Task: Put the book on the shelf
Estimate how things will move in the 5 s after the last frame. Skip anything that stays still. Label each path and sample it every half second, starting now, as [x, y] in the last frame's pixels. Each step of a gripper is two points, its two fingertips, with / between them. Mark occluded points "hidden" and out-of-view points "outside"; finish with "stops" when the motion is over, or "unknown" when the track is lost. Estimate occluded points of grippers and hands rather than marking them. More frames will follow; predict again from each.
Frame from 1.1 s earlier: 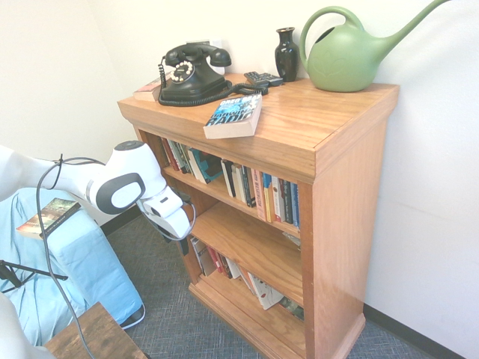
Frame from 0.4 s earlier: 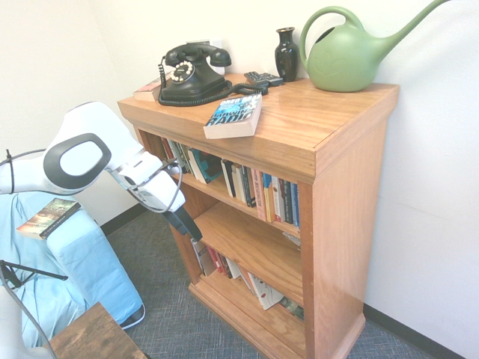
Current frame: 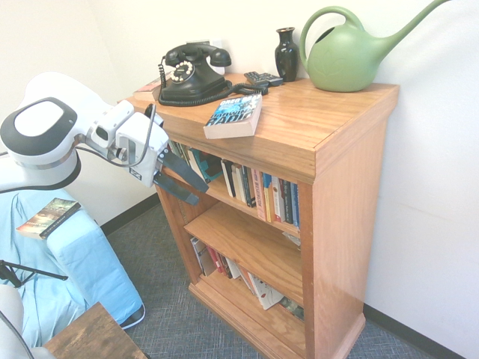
blue paperback book: [234, 117] [234, 117] [234, 117] [234, 117] [235, 116] [237, 115] [239, 113] [196, 160] [153, 208] [181, 196] [185, 179]
gripper: [205, 187]/[197, 199] [222, 128]/[217, 157] [233, 119]/[230, 150] [232, 108]/[230, 139] [235, 104]/[234, 136] [239, 111]/[237, 132] [237, 120]/[237, 127] [155, 151]/[154, 155] [132, 212]/[130, 212] [167, 197]/[165, 198] [171, 180]/[168, 181]

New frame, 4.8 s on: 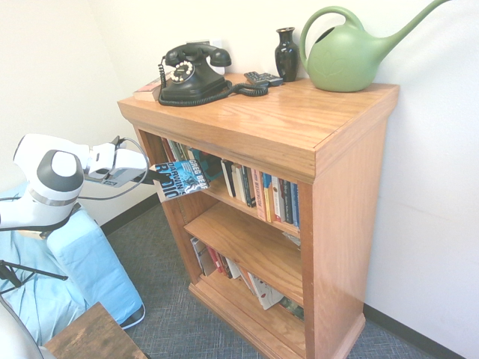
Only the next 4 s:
blue paperback book: [180, 179] [193, 178] [205, 171] [210, 168] [211, 168] [211, 168] [213, 169] stops
gripper: [166, 180]/[163, 181] [180, 180]/[178, 181] [199, 171]/[197, 173] [202, 169]/[199, 170] [203, 163]/[200, 163] [205, 164]/[202, 164] [215, 172]/[211, 172] [211, 180]/[200, 181] [215, 196]/[202, 200]

